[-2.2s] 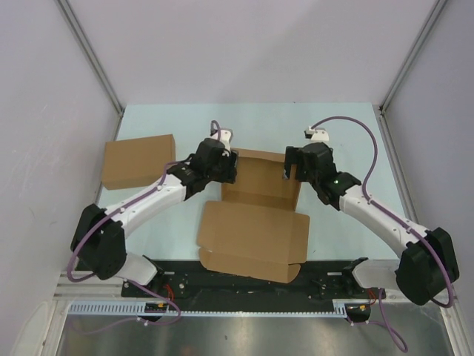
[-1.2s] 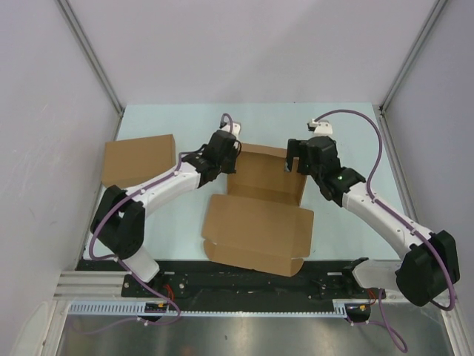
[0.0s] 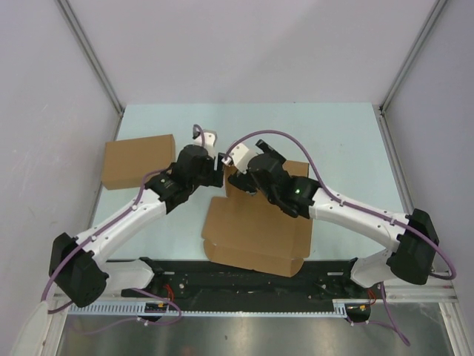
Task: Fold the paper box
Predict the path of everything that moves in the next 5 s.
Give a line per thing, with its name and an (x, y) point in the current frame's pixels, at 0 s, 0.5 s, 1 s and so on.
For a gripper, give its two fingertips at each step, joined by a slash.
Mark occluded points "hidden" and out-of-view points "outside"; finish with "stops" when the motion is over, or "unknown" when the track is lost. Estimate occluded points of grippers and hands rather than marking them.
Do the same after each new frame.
brown cardboard box with hinged lid: (260, 214) (260, 214) (259, 211) (249, 192) (258, 181) (267, 169) (276, 158) (276, 156) (276, 155) (280, 147) (287, 133)
robot's left gripper: (202, 167)/(222, 172) (188, 168)/(209, 169) (177, 168)/(198, 167) (176, 163)/(197, 160) (153, 133)/(175, 126) (160, 148)/(180, 142) (159, 154)/(180, 147) (182, 180)/(200, 176) (200, 202)/(217, 199) (205, 205)/(222, 202) (207, 186)/(230, 183)
robot's right gripper: (248, 175)/(266, 153) (249, 177)/(262, 155) (254, 160)/(257, 154) (270, 132)/(271, 131) (318, 144)/(319, 144) (306, 175)/(308, 177) (303, 174)/(320, 187) (312, 153)/(334, 158) (308, 156)/(327, 158) (312, 170)/(316, 172) (310, 182)/(312, 182)

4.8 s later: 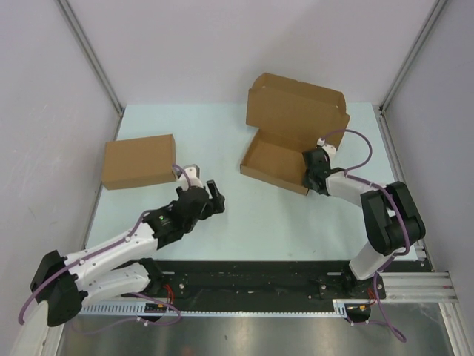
brown cardboard box with hinged lid: (293, 131) (280, 134) (270, 149) (269, 151) (269, 151) (268, 150) (269, 150) (268, 149) (267, 149) stops
robot's left gripper: (204, 200)/(223, 197) (206, 168)/(230, 164) (215, 184)/(236, 183) (220, 186)/(231, 186) (224, 181)/(231, 181) (231, 181)/(231, 181) (232, 182)/(232, 182) (233, 182)/(233, 182) (233, 182)/(233, 182) (229, 180)/(242, 181) (229, 182)/(229, 182)
robot's right gripper: (309, 182)/(312, 183) (309, 184)/(310, 184) (301, 197)/(304, 197) (300, 184)/(317, 187) (301, 179)/(306, 180) (300, 180)/(300, 180) (296, 178)/(301, 178) (298, 183)/(301, 183) (300, 181)/(300, 181) stops

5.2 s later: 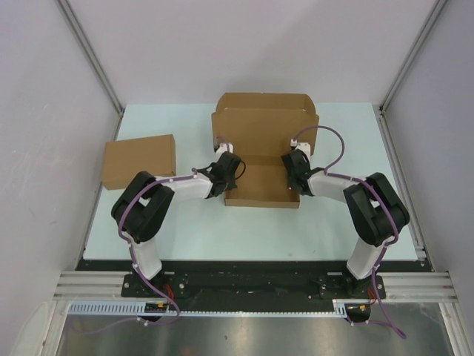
brown cardboard box with hinged lid: (264, 147) (264, 148) (264, 149) (264, 149) (264, 149) (264, 149) (264, 149) (264, 149) (264, 148) (258, 148) (253, 150)
robot's left gripper: (229, 182)/(229, 182) (229, 183)/(229, 183) (223, 183)/(242, 185) (218, 172)/(241, 173) (199, 172)/(223, 170) (196, 169)/(219, 165) (193, 167)/(217, 163) (194, 168)/(218, 164) (190, 168)/(213, 163) (172, 152)/(194, 143) (185, 132)/(204, 130)
robot's right gripper: (297, 181)/(297, 181) (297, 182)/(297, 182) (289, 181)/(304, 181) (290, 174)/(311, 174) (309, 151)/(331, 155) (323, 129)/(339, 132) (316, 124)/(328, 124) (308, 118)/(319, 117) (308, 122)/(311, 121) (299, 125)/(299, 125) (297, 125)/(297, 125)

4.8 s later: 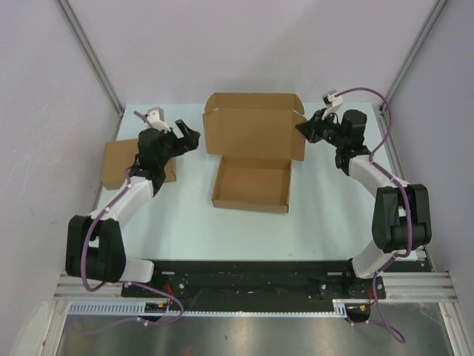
robot's left gripper: (178, 139)/(198, 133) (193, 129)/(209, 129) (198, 117)/(210, 118) (203, 117)/(211, 119) (213, 118)/(213, 118) (211, 119)/(211, 119) (211, 122)/(211, 122) stops
robot's right gripper: (298, 125)/(298, 125) (296, 126)/(296, 126) (295, 126)/(295, 126) (295, 126)/(295, 126) (294, 127)/(294, 127) (292, 123)/(297, 121) (296, 122)/(300, 120) (294, 127)/(305, 124) (297, 128)/(309, 126) (294, 125)/(302, 122) (293, 124)/(298, 122)

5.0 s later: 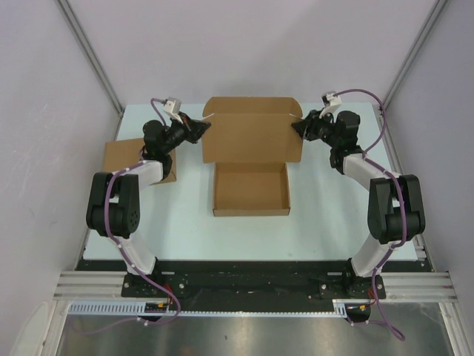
brown cardboard box with hinged lid: (252, 154) (251, 154) (250, 158) (250, 169) (250, 177) (250, 183) (247, 197) (247, 201) (244, 202) (244, 202) (247, 204)
robot's left gripper: (210, 123)/(210, 123) (210, 123)/(210, 123) (210, 127)/(210, 127) (211, 139)/(211, 139) (211, 147)/(211, 147) (211, 163)/(211, 163) (211, 187)/(212, 186) (208, 196)/(209, 196) (206, 202)/(209, 201) (201, 216)/(209, 215) (177, 224)/(184, 221)
robot's right gripper: (293, 124)/(298, 122) (292, 122)/(292, 122) (290, 124)/(290, 124) (289, 138)/(289, 138) (290, 148)/(290, 148) (289, 168)/(289, 168) (283, 192)/(289, 192) (280, 208)/(304, 202) (280, 194)/(306, 188) (260, 191)/(272, 187) (270, 203)/(277, 201)

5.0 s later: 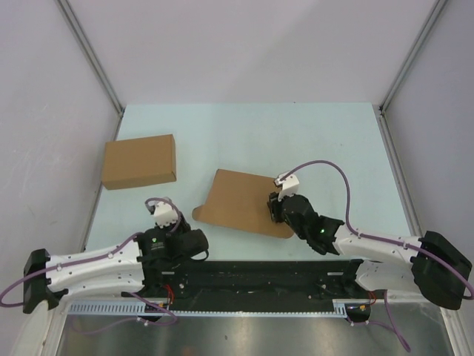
robot's left gripper: (180, 227)/(188, 224) (185, 202)/(207, 196) (197, 201)/(219, 196) (206, 201)/(224, 194) (208, 206)/(221, 200) (208, 206)/(219, 201) (199, 209)/(214, 202) (196, 206)/(213, 197) (215, 215)/(217, 215) (226, 236)/(226, 236) (224, 228)/(224, 228)
robot's right gripper: (268, 202)/(275, 199) (272, 209)/(279, 206) (272, 212)/(282, 209) (282, 198)/(300, 198) (277, 213)/(289, 215) (279, 213)/(286, 214) (280, 212)/(290, 214) (287, 195)/(303, 196) (275, 169)/(281, 169) (269, 173)/(274, 173) (264, 176)/(268, 175)

